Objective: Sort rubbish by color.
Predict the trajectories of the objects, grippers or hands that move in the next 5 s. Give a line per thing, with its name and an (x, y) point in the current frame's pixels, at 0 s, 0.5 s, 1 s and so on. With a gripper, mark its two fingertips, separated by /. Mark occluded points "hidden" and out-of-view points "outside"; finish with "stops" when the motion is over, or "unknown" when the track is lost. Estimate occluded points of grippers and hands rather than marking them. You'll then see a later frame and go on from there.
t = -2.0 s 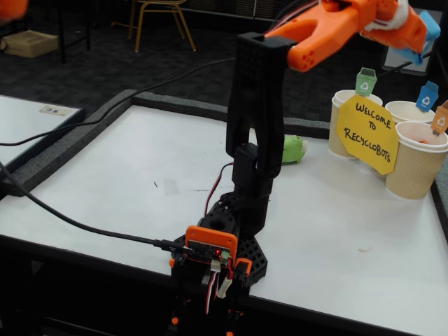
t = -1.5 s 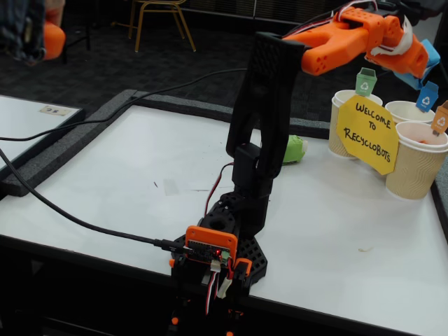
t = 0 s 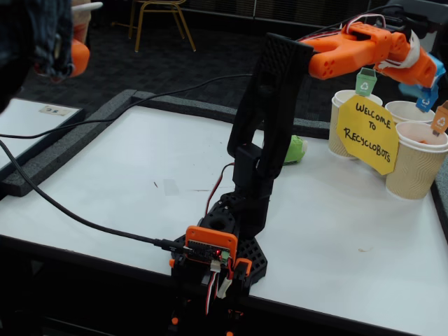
gripper: (433, 83)/(424, 79) (436, 84)/(417, 75) (422, 88)/(422, 88) (385, 51)/(385, 51) (339, 68)/(339, 68) (326, 74)/(326, 74) (309, 75)/(309, 75) (313, 80)/(313, 80) (325, 90)/(325, 90) (322, 89)/(322, 89) (317, 85)/(317, 85)

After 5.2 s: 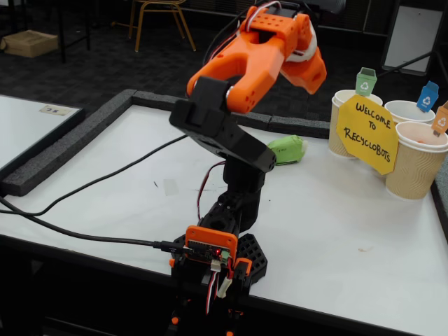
green crumpled paper: (286, 150) (286, 150) (286, 150) (286, 150) (286, 150) (287, 151) (292, 142) (297, 106) (301, 64) (306, 46) (311, 44)
gripper: (315, 93)/(315, 93) (306, 123)/(306, 123) (298, 126)/(298, 126) (294, 132)/(294, 132) (291, 143)/(280, 133) (299, 160)/(288, 149) (300, 153)/(298, 151) (295, 97)/(293, 95) (307, 59)/(306, 57) (313, 55)/(312, 53) (313, 60)/(311, 57)

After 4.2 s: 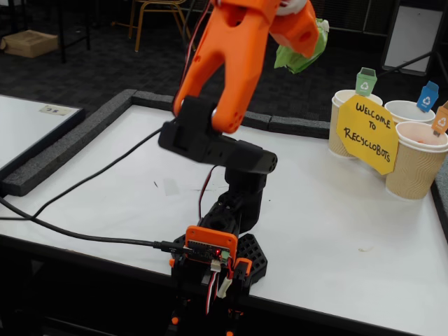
green crumpled paper: (302, 48) (308, 45) (313, 43) (333, 40) (364, 40) (362, 55) (365, 62) hidden hidden hidden hidden
gripper: (312, 56)/(310, 54) (312, 60)/(310, 57) (315, 57)/(313, 56) (341, 38)/(339, 37) (380, 41)/(378, 41) (377, 47)/(375, 47) (380, 56)/(371, 54) (379, 63)/(372, 61) (371, 74)/(371, 74) (336, 66)/(336, 66) (320, 79)/(320, 79)

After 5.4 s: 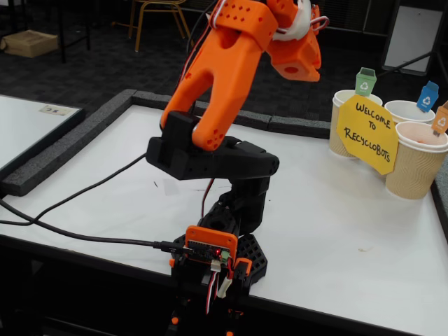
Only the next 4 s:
gripper: (320, 80)/(320, 80) (311, 79)/(311, 79) (306, 68)/(306, 68) (293, 79)/(293, 79) (276, 142)/(277, 142) (271, 163)/(271, 163) (265, 173)/(265, 172) (258, 181)/(259, 180) (256, 181)/(257, 179)

